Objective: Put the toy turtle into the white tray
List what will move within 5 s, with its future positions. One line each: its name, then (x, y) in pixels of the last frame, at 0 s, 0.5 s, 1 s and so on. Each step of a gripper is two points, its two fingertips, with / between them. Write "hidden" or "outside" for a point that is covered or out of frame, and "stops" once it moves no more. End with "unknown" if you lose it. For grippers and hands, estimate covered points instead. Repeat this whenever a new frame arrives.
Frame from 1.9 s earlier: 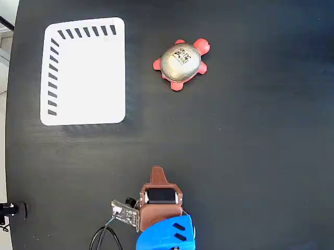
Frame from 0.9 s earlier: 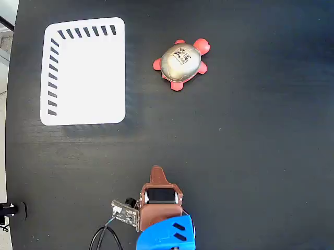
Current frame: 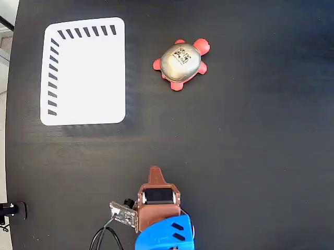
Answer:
brown gripper on blue arm: (154, 167)/(155, 169) (153, 168)/(155, 171) (163, 142)/(165, 147) (173, 113)/(175, 121) (184, 85)/(186, 95) (177, 59)/(188, 85) (170, 32)/(190, 76) (168, 39)/(191, 77) (169, 41)/(192, 78) (174, 48)/(192, 78) (178, 53)/(193, 79)

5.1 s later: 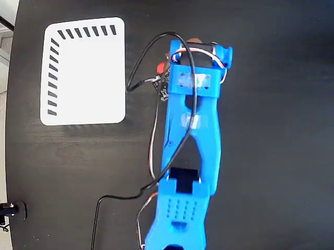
red toy turtle with metallic shell: (186, 66) (156, 63) (81, 67) (79, 71) (83, 73) (88, 71) stops
brown gripper on blue arm: (178, 53)/(193, 79) (148, 50)/(164, 79) (69, 55)/(94, 80) (67, 59)/(90, 82) (70, 60)/(93, 85) (65, 47)/(93, 86) (87, 69)/(107, 96) (109, 90)/(120, 107) (128, 114)/(134, 125) (145, 140)/(148, 146) (156, 161)/(157, 165)

